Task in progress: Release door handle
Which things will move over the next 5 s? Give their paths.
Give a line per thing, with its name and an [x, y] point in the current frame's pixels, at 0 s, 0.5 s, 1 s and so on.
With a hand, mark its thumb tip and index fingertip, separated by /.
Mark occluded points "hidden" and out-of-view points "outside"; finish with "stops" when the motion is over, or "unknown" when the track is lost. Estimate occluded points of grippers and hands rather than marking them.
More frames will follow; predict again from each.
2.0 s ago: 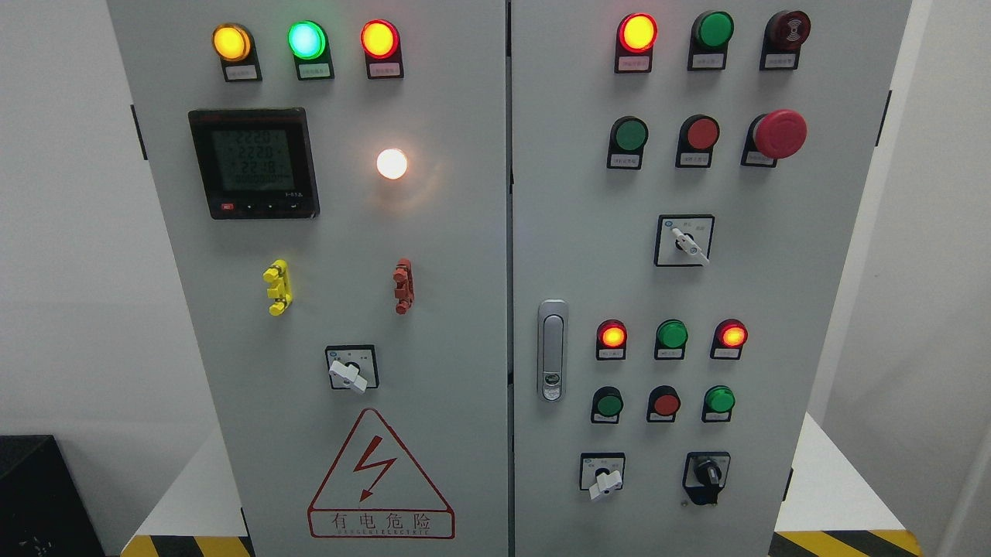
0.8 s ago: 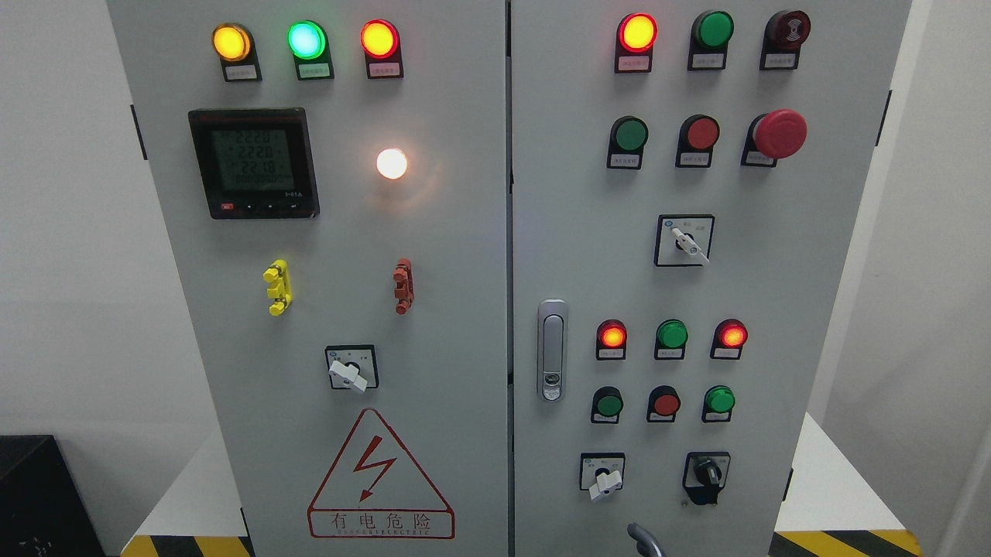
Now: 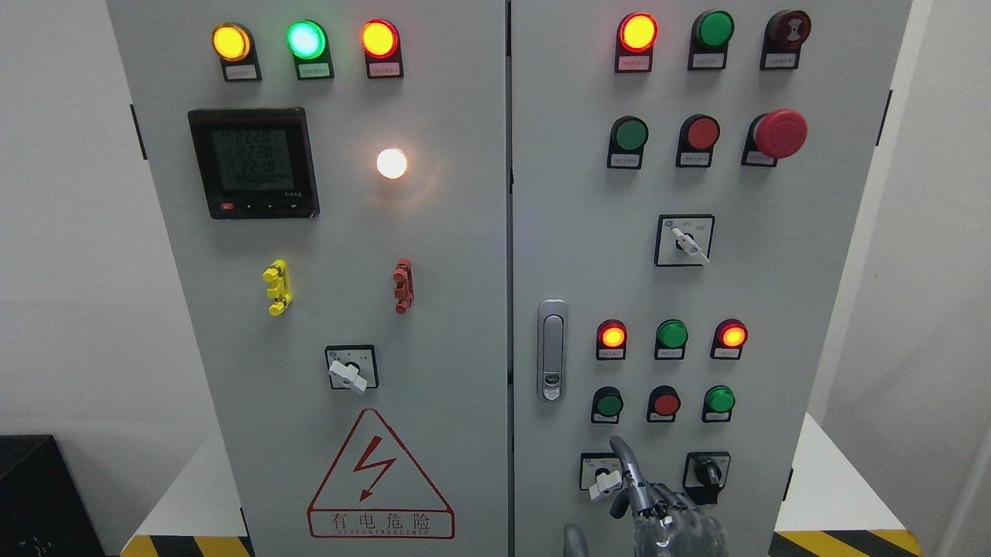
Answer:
grey five-fingered robot hand: [570, 526]/[615, 439] [547, 489]/[578, 401] [533, 480]/[560, 391] [525, 472]/[552, 384] [521, 463]/[550, 379] [521, 461]/[549, 378] [523, 461]/[551, 378] [525, 462]/[553, 380] [525, 468]/[553, 383] [525, 473]/[553, 386] [526, 477]/[553, 389]

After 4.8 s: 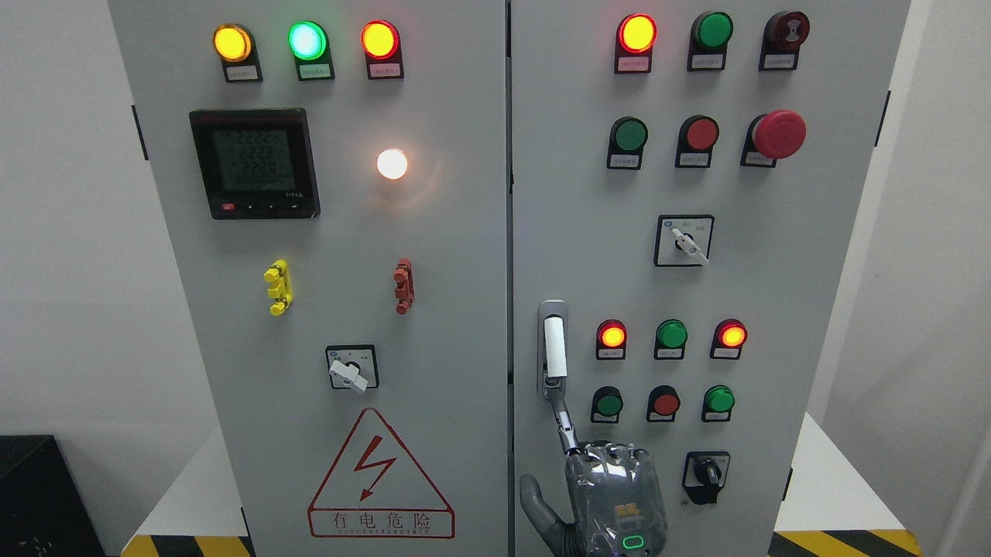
grey five-fingered robot hand: [525, 477]/[553, 388] [527, 479]/[553, 391] [526, 475]/[554, 388] [533, 464]/[561, 405] [535, 449]/[573, 423] [527, 437]/[582, 418] [524, 416]/[583, 397] [528, 392]/[585, 376] [533, 378]/[589, 366] [538, 373]/[593, 364] [540, 372]/[596, 365]

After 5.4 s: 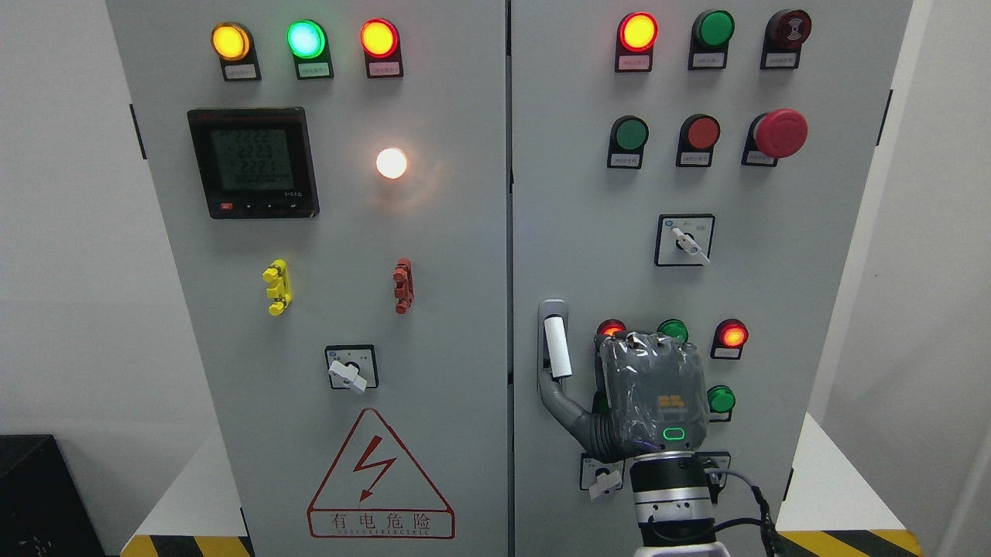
silver door handle lever: [557, 347] [559, 347] [559, 347] [564, 345] [567, 344] [568, 340] [570, 340] [572, 338] stops
grey five-fingered robot hand: [543, 371]/[599, 367] [548, 371]/[605, 368] [550, 371]/[609, 368] [557, 368]/[615, 368] [567, 367]/[621, 368] [574, 364]/[627, 367] [579, 361]/[631, 364] [583, 357]/[635, 360] [588, 352]/[639, 356] stops

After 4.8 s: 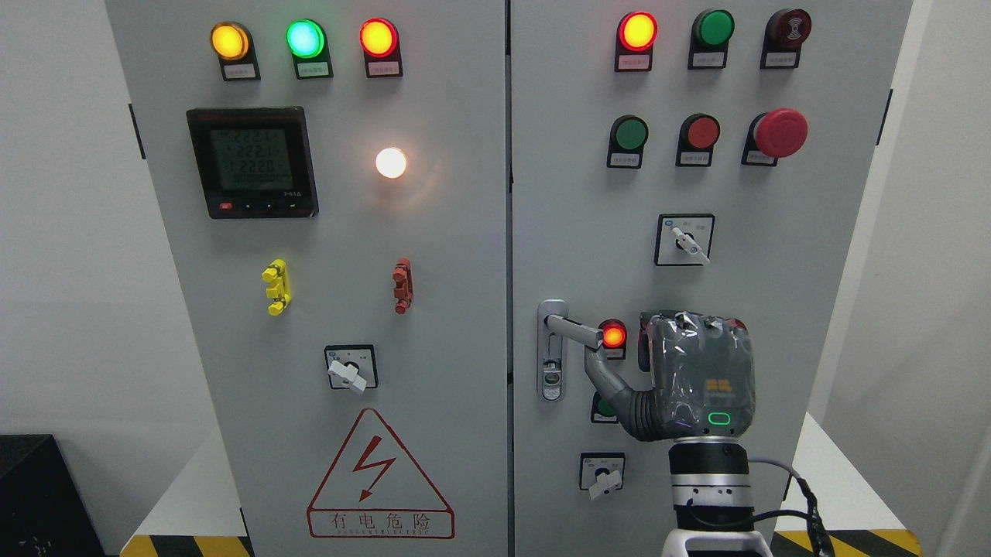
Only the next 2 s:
grey five-fingered robot hand: [592, 347]/[643, 348] [593, 348]/[643, 354] [600, 389]/[652, 372] [613, 418]/[668, 377] [650, 406]/[710, 326]

